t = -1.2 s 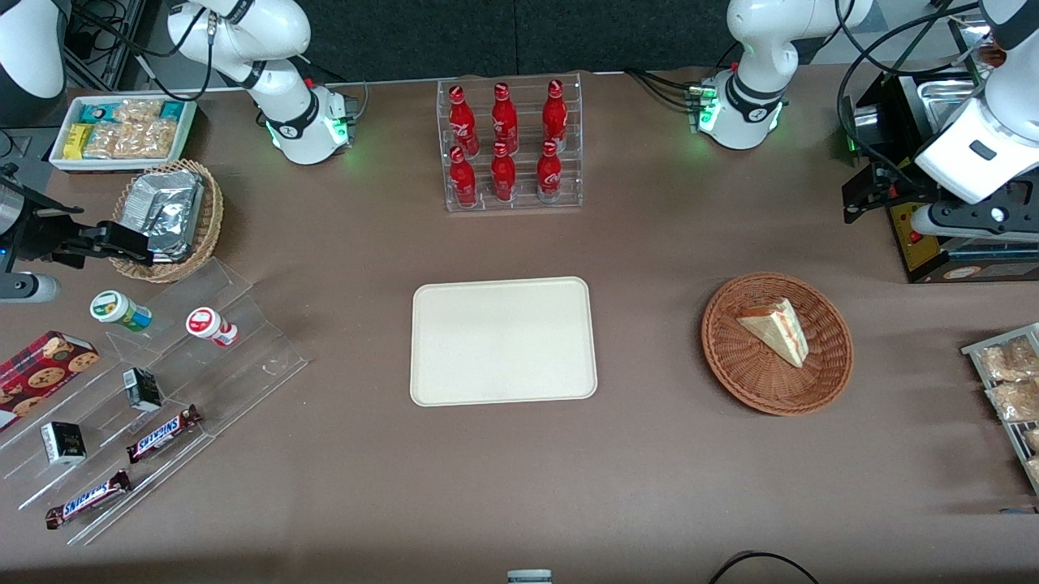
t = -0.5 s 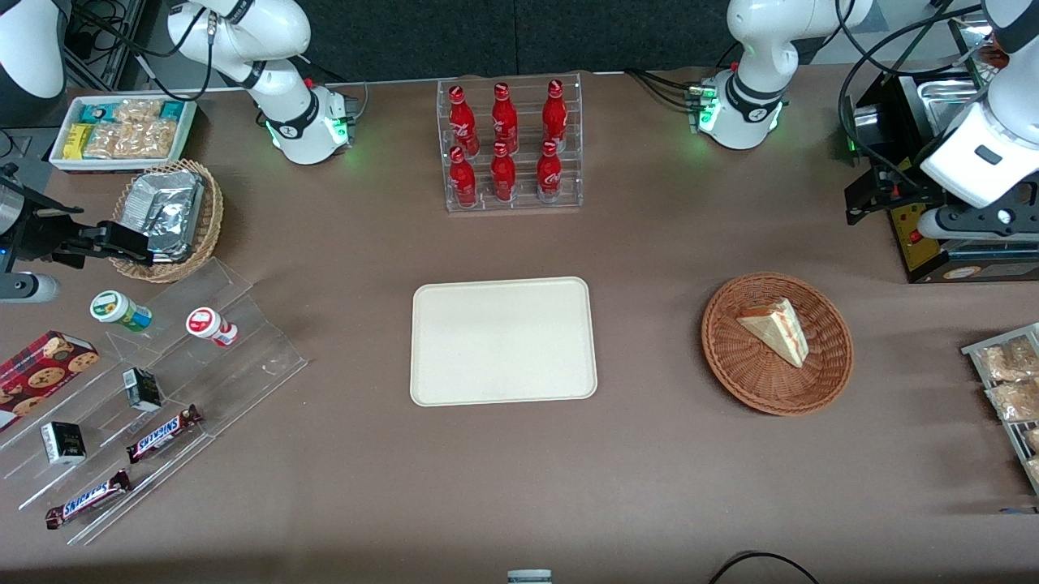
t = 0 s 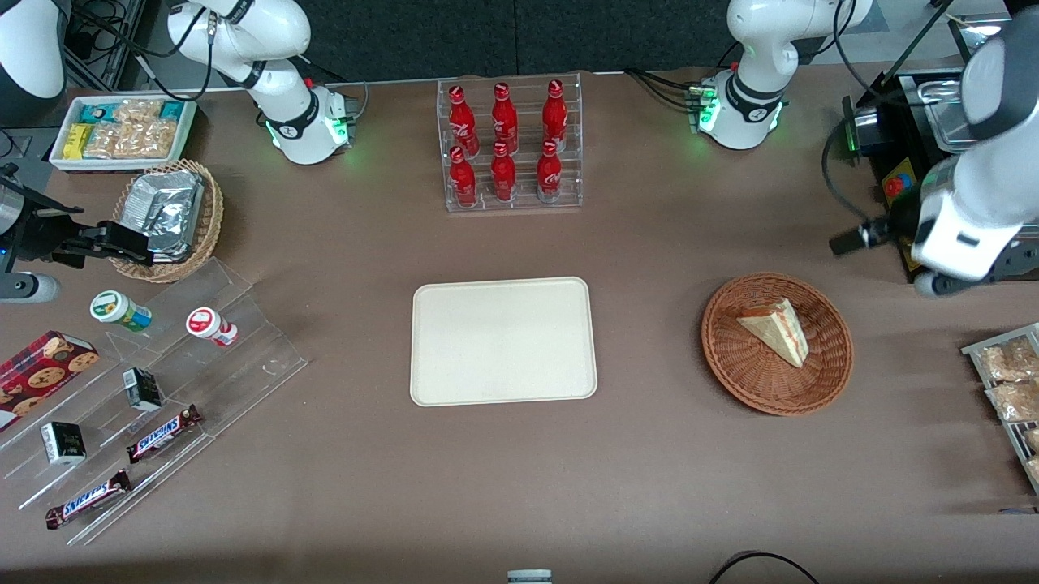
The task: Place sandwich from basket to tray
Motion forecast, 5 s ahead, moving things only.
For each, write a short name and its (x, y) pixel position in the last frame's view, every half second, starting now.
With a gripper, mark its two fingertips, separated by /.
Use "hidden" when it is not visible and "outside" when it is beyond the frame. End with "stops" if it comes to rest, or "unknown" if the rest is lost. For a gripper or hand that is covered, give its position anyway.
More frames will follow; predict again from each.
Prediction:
triangular sandwich: (776, 329) (776, 329) (776, 329) (776, 329) (776, 329) (771, 328) (723, 327) (606, 331) (536, 337) (509, 339) (507, 341)
gripper: (836, 246)/(892, 226) (803, 319)/(835, 283) (785, 329)/(809, 295) (776, 337)/(798, 302) (766, 337)/(786, 304) (772, 331)/(779, 321) (728, 311)/(735, 305) (596, 296)/(604, 293) (531, 307)/(539, 305) (505, 319)/(512, 318) (502, 332)/(512, 331)

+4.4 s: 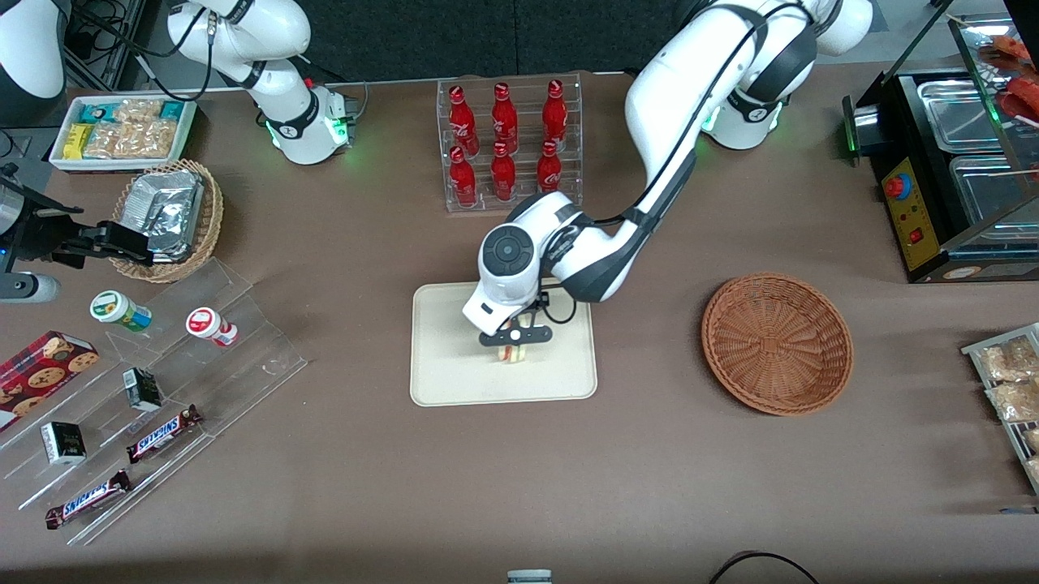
gripper: (511, 314)/(518, 313) (504, 330)/(511, 330) (491, 334)/(523, 332) (542, 333)/(589, 323) (609, 340)/(654, 329) (700, 318)/(748, 315) (815, 273)/(873, 269) (846, 226)/(912, 221) (846, 221)/(913, 217) (847, 221)/(915, 218) (832, 215)/(899, 213)

